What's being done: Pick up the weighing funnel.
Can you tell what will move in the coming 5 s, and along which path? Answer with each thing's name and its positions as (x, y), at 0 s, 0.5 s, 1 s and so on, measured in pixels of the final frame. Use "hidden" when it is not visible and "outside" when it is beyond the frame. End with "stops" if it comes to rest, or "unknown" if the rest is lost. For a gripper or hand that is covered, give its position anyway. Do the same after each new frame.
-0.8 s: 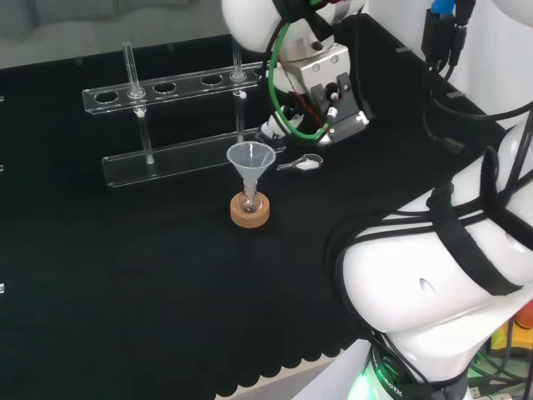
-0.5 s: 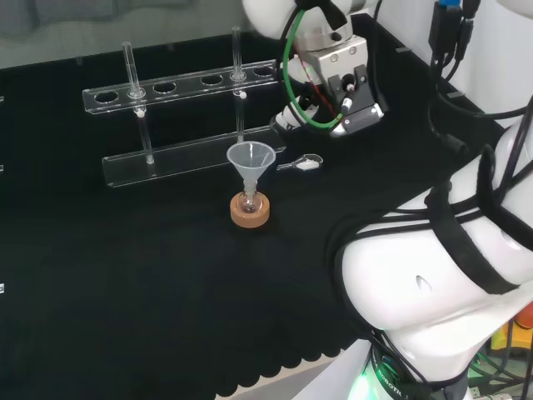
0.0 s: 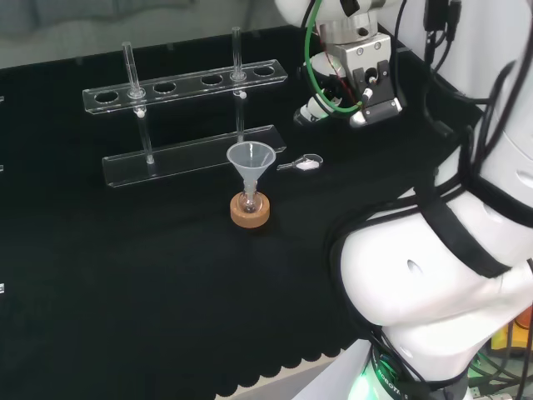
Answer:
robot's hand: (300, 96) (320, 108) (320, 116) (317, 130) (313, 139) (310, 145) (311, 148) (311, 152) (312, 154) (312, 156) (310, 160)

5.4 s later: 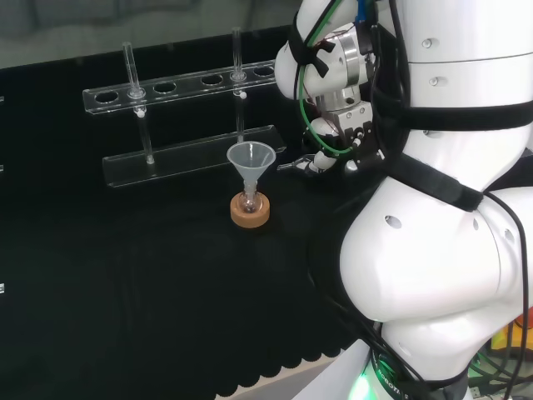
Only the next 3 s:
glass weighing funnel with white powder: (304, 163) (304, 163) (303, 160) (302, 156) (305, 147) (307, 138) (309, 132)
robot's hand: (309, 161) (309, 164) (310, 165) (314, 162) (319, 149) (322, 138) (323, 132)

